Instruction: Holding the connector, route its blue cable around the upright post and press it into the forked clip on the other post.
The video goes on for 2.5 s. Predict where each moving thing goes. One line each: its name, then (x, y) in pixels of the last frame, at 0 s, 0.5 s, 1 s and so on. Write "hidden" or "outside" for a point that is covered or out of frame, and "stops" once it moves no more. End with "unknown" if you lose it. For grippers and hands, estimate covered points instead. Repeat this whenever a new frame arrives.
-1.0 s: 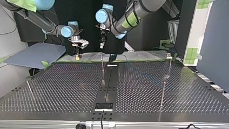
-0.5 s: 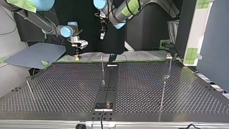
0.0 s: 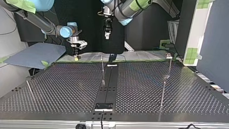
yellow connector: (76, 59) (76, 59) (75, 59) (75, 59) (73, 60) (70, 61)
thin blue cable: (130, 67) (130, 67) (129, 68) (128, 68) (127, 69) (126, 71)
robot's left gripper: (107, 37) (111, 38) (115, 36) (119, 33) (124, 27) (129, 20)
robot's right gripper: (78, 59) (77, 59) (76, 59) (76, 59) (74, 59) (70, 61)

